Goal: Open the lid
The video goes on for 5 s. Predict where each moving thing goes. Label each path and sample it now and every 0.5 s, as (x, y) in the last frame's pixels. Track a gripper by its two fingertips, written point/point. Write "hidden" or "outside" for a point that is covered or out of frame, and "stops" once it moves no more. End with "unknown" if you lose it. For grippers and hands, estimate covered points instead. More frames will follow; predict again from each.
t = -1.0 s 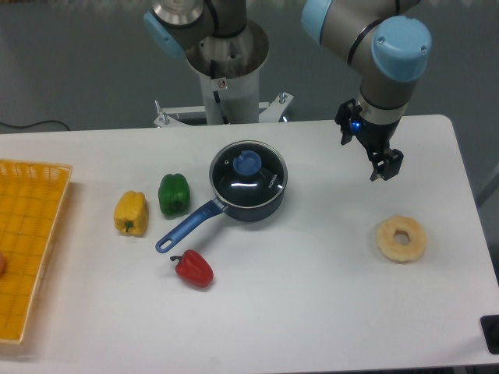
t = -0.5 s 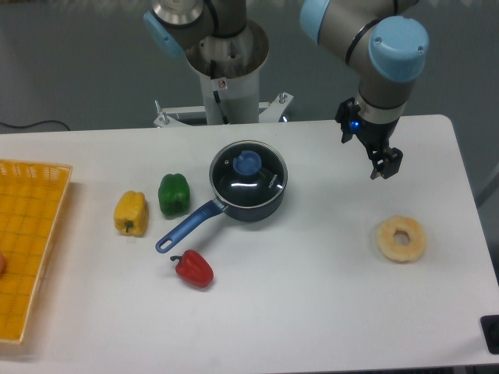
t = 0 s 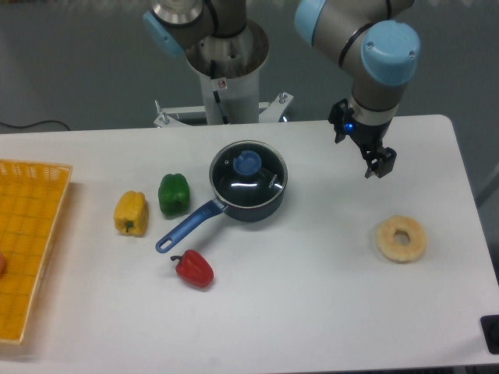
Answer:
gripper: (369, 174)/(342, 142) (360, 173)/(332, 142) (354, 173)/(325, 143) (322, 172)/(293, 144) (283, 180)/(253, 155) (261, 184)/(233, 159) (254, 180)/(227, 155) (255, 179)/(228, 154) (255, 178)/(229, 152) (261, 176)/(235, 151) (261, 177)/(235, 151)

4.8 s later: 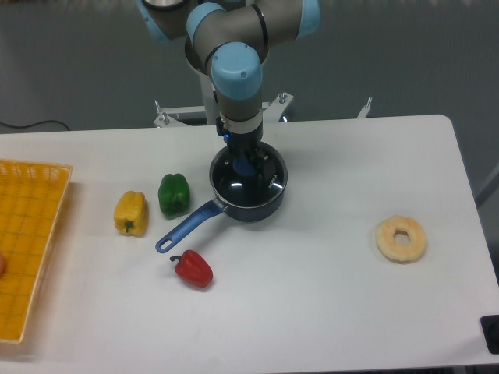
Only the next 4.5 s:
glass lid with blue knob: (248, 174) (248, 174) (248, 174) (248, 174) (248, 174) (249, 175) (251, 175) (255, 178) (270, 186) (287, 196)
gripper: (261, 176)/(234, 150) (261, 177)/(235, 151) (260, 177)/(234, 151) (259, 176)/(236, 152) (258, 176)/(238, 155) (258, 175)/(241, 158) (257, 174)/(242, 160) (262, 174)/(246, 159) (273, 182)/(257, 167) (298, 194)/(280, 178)

